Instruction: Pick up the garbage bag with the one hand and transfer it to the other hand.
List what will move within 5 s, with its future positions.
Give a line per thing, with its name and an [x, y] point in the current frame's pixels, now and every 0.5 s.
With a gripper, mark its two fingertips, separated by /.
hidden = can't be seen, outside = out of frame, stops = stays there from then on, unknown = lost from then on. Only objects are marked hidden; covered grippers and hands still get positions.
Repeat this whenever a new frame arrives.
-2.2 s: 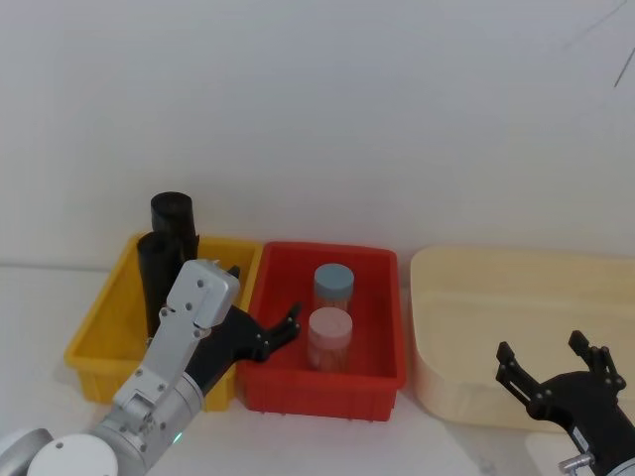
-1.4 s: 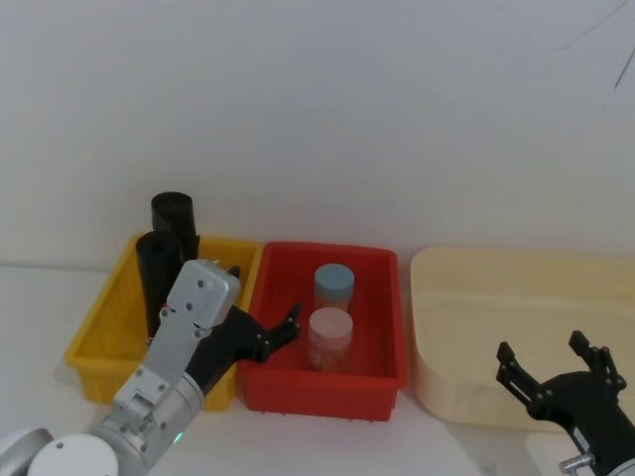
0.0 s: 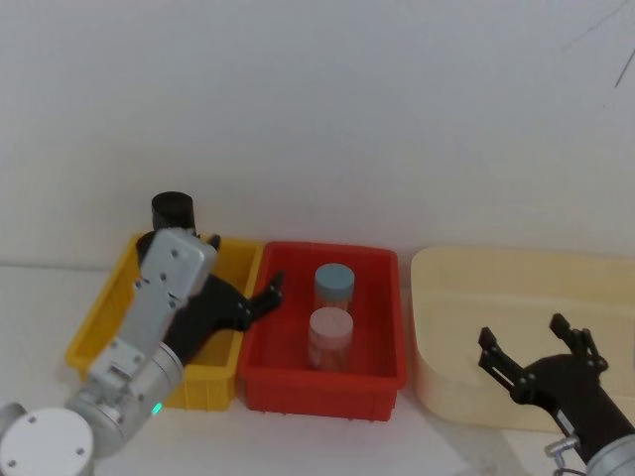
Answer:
left gripper: [215, 239]/[279, 277] [144, 204]/[189, 241] [72, 169]/[99, 205] [0, 134]/[9, 169] [0, 174]/[58, 198] [76, 206]/[128, 241] [104, 220]/[151, 266] [121, 231]/[161, 279] [133, 236]/[171, 285] [144, 234]/[177, 278] [155, 235]/[178, 273]
right gripper: [486, 334]/[558, 320] [412, 312]/[478, 293] [338, 289]/[398, 266] [264, 267]/[317, 239] [267, 285]/[319, 258] [288, 297]/[340, 272] [300, 308]/[349, 284] [307, 318]/[355, 295] [312, 327]/[359, 304] [310, 333]/[353, 310] [309, 333]/[344, 313]

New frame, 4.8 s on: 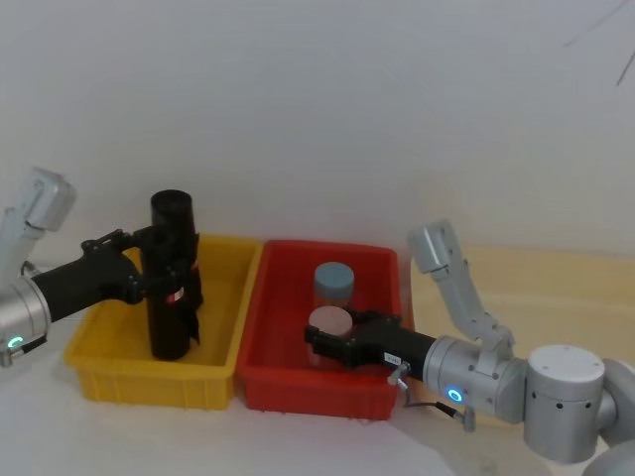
black garbage bag roll: [168, 296] [167, 293] [166, 291] [167, 282] [181, 241] [204, 191] [271, 110] [369, 88] [437, 101] [446, 103] [456, 104]
pink-lidded toothpick jar: [330, 339] [330, 339] [330, 339] [332, 334] [342, 307] [365, 272] [442, 215] [523, 223] [564, 260] [554, 282] [544, 305]
left gripper: [154, 235]/[179, 274] [156, 235]/[178, 272] [157, 236]/[178, 270] [161, 228]/[180, 261] [172, 187]/[194, 223] [192, 135]/[215, 172] [256, 48]/[276, 83] [352, 24]/[371, 59] [427, 35]/[446, 70] [436, 37]/[455, 72] [446, 38]/[465, 74]
right gripper: [309, 333]/[344, 313] [309, 333]/[344, 314] [310, 333]/[344, 314] [313, 327]/[347, 308] [324, 297]/[360, 279] [347, 260]/[386, 241] [424, 203]/[464, 185] [503, 210]/[548, 195] [541, 238]/[587, 227] [513, 230]/[565, 213] [485, 222]/[544, 199]

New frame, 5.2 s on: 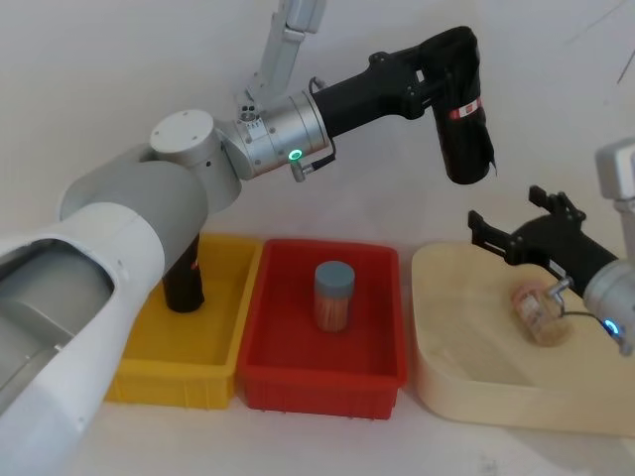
black garbage bag roll: [460, 105] [462, 105] [462, 105] [462, 105] [462, 105] [462, 105] [462, 105] [462, 105] [473, 104] [521, 116] [573, 232]
left gripper: [449, 39]/[468, 74] [451, 39]/[470, 74] [451, 39]/[470, 74] [451, 39]/[470, 74] [451, 39]/[470, 74] [451, 39]/[470, 74] [451, 39]/[470, 74] [451, 39]/[470, 74] [446, 41]/[475, 76] [441, 43]/[479, 77] [444, 43]/[484, 77]
right gripper: [473, 218]/[535, 193] [464, 194]/[526, 166] [463, 175]/[525, 143] [454, 169]/[515, 136] [444, 164]/[505, 129] [434, 153]/[493, 117] [436, 141]/[479, 118] [436, 138]/[476, 118] [449, 136]/[488, 117] [495, 148]/[535, 132] [555, 203]/[596, 190]

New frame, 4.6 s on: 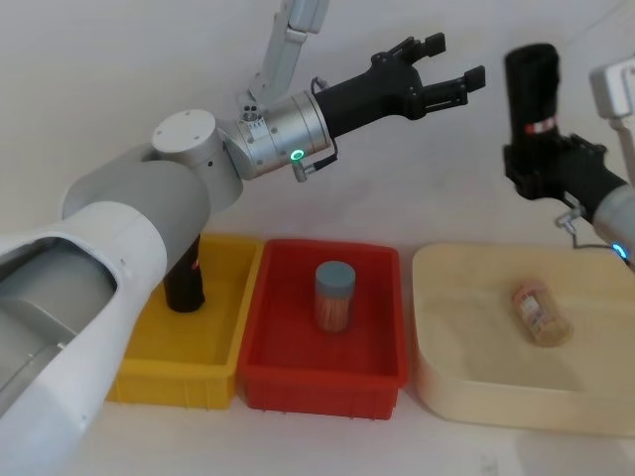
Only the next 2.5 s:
black garbage bag roll: [535, 120] [582, 260] [588, 269] [594, 275] [590, 320] [606, 393]
pink-lidded toothpick jar: [541, 313] [538, 316] [526, 318] [525, 319] [514, 319] [521, 317]
right gripper: [508, 153]/[548, 137] [567, 215]/[608, 203] [585, 239]/[623, 231] [591, 247]/[628, 239] [596, 213]/[633, 202] [626, 118]/[633, 109]

